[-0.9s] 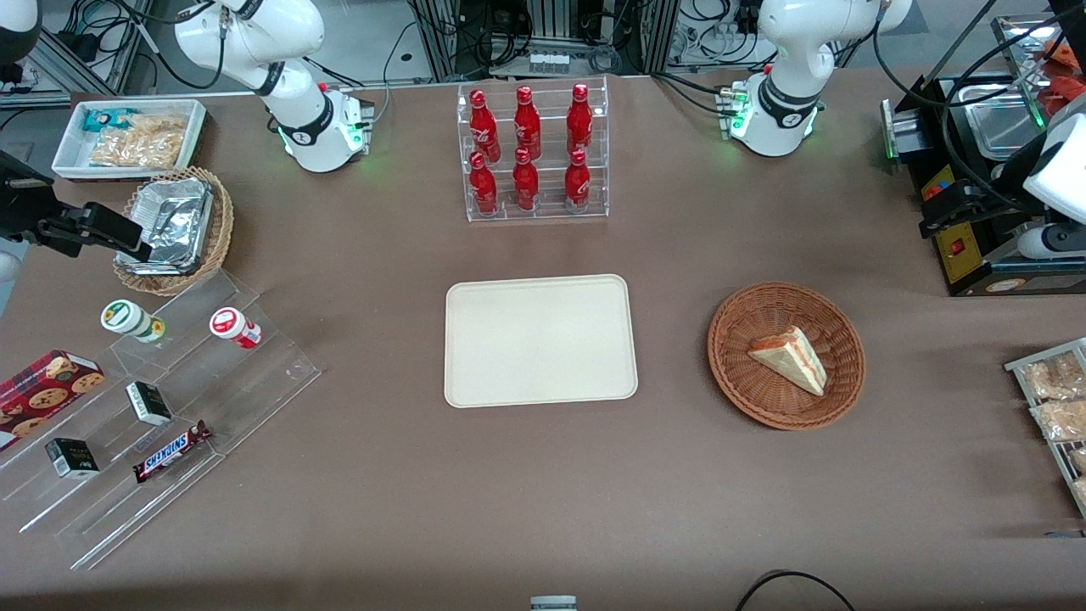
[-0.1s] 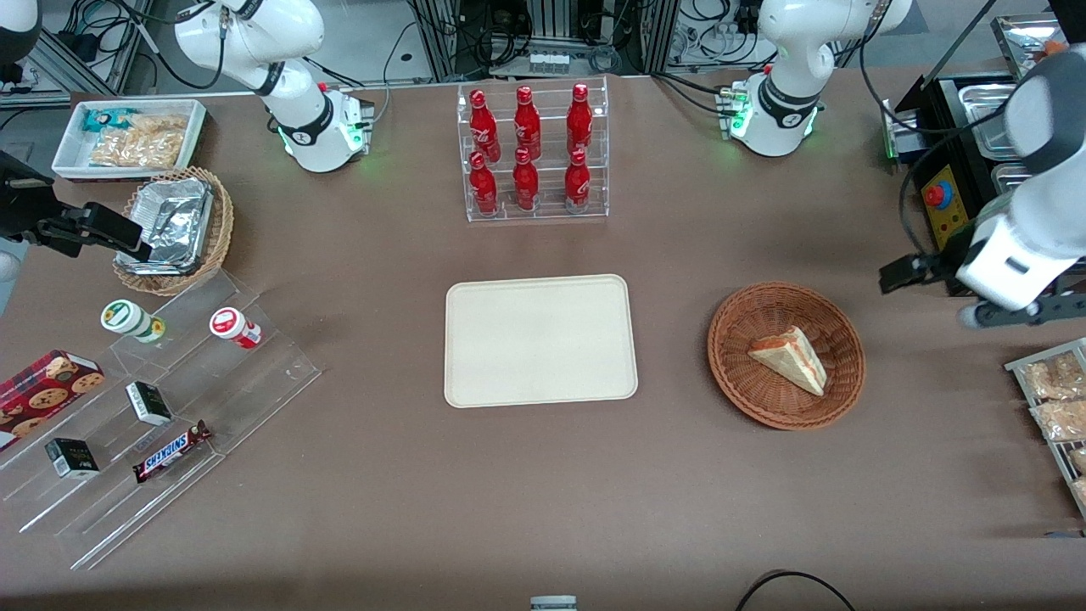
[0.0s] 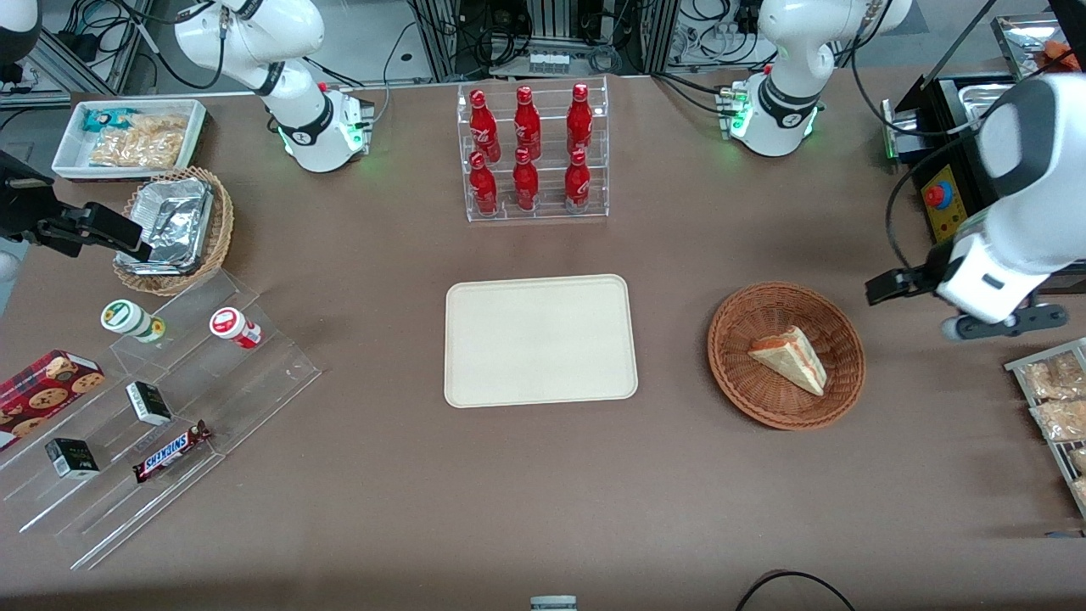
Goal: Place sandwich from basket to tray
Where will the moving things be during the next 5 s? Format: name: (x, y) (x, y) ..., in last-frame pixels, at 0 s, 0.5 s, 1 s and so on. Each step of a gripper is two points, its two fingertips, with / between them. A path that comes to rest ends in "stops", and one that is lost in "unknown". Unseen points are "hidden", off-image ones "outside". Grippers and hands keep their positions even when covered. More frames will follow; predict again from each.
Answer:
triangular sandwich: (791, 358) (791, 358) (791, 358) (791, 358) (791, 358) (755, 354) (693, 347) (631, 339) (572, 343) (543, 341) (540, 336)
gripper: (874, 297)/(932, 288) (821, 338)/(858, 309) (797, 349)/(820, 312) (783, 356)/(804, 320) (777, 354)/(793, 327) (796, 351)/(800, 344) (758, 314)/(764, 309) (615, 297)/(622, 294) (547, 308)/(554, 307) (540, 308)/(546, 307) (526, 309)/(554, 306)

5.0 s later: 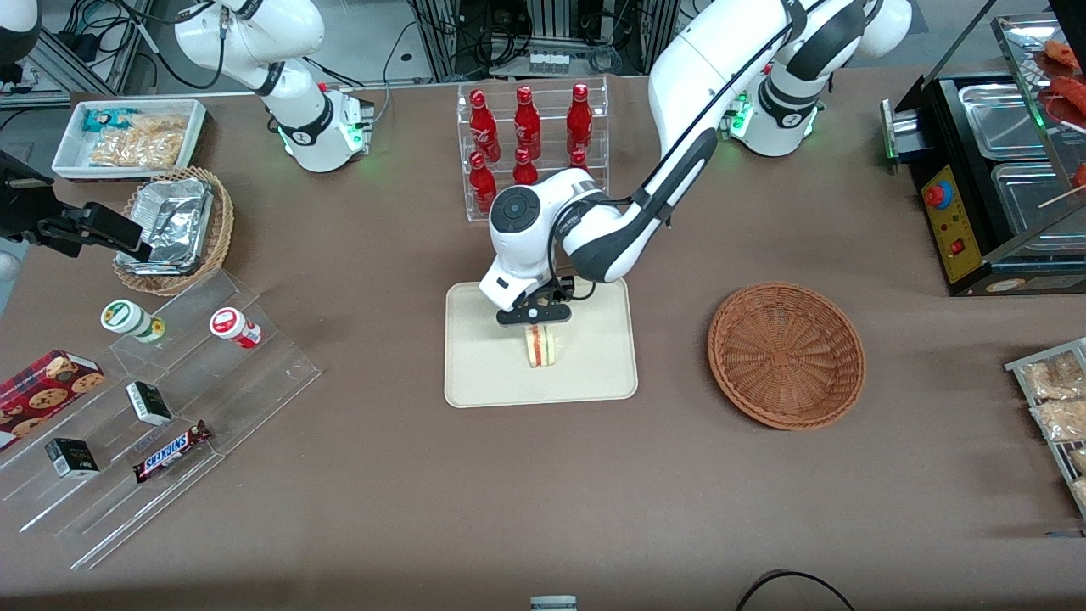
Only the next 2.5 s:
gripper: (526, 309)/(554, 306) (554, 326)/(602, 308) (690, 323)/(736, 285) (811, 261)/(869, 229) (870, 217)/(936, 201) (897, 227)/(968, 220)

